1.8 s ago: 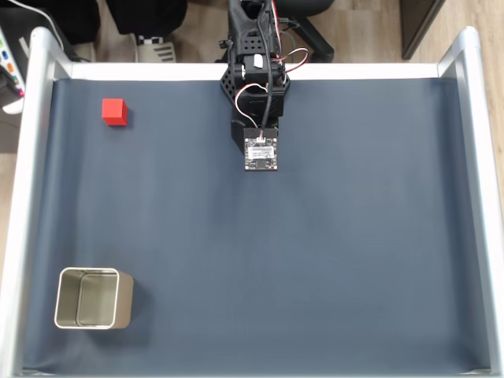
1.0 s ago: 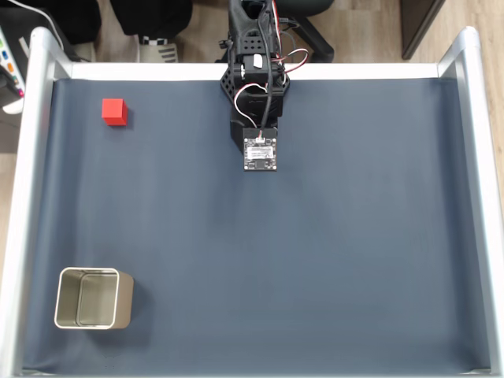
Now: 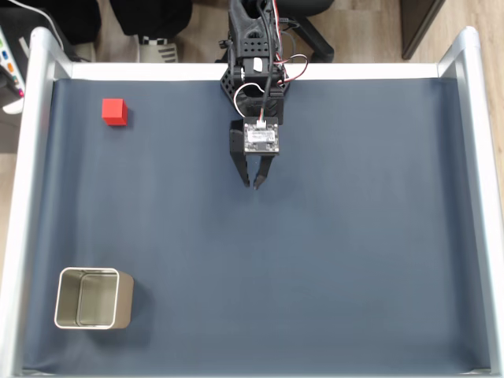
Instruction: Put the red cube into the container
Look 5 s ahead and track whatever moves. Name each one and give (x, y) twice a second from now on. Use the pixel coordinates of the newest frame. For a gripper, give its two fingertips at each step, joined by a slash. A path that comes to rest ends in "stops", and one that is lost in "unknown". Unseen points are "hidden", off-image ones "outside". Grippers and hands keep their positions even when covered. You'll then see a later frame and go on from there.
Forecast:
red cube: (114, 112) (114, 112) (114, 112) (114, 112) (114, 112) (114, 112) (114, 111) (114, 111) (111, 108) (99, 120) (91, 164)
gripper: (251, 190)/(251, 190) (239, 197)/(239, 197) (160, 161)/(160, 161) (111, 100)/(112, 107) (108, 96)/(108, 122) (115, 101)/(117, 130) (109, 101)/(110, 130) (109, 103)/(111, 126) (106, 103)/(107, 116) (99, 113)/(101, 127) (59, 167)/(66, 181)

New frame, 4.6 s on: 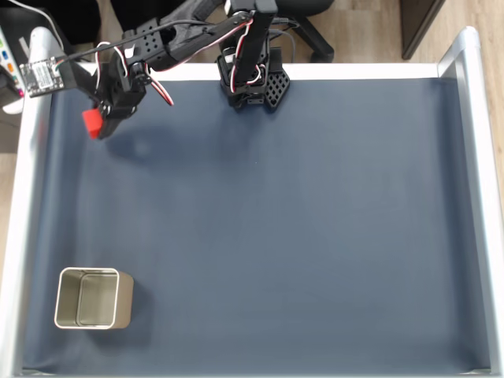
red cube: (96, 123) (90, 174) (83, 225) (76, 276) (79, 285) (82, 295) (90, 302) (104, 307) (101, 291) stops
gripper: (92, 122)/(96, 136) (53, 180)/(61, 194) (63, 246)/(75, 258) (74, 273)/(86, 284) (71, 287)/(83, 299) (80, 296)/(92, 307) (80, 297)/(92, 308) (81, 297)/(99, 314) (80, 297)/(102, 316) (79, 299)/(79, 299) (167, 290)/(167, 290)

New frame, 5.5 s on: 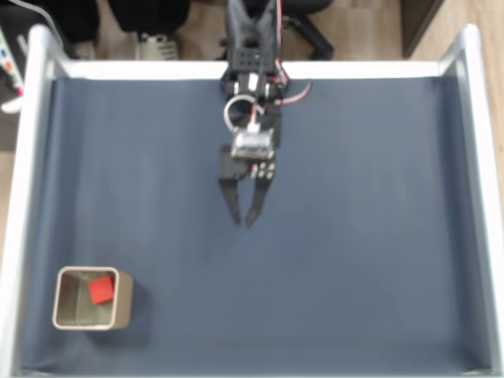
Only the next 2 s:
gripper: (246, 228)/(246, 228) (249, 202)/(249, 202) (249, 177)/(249, 177) (249, 159)/(249, 159) (249, 158)/(249, 158)

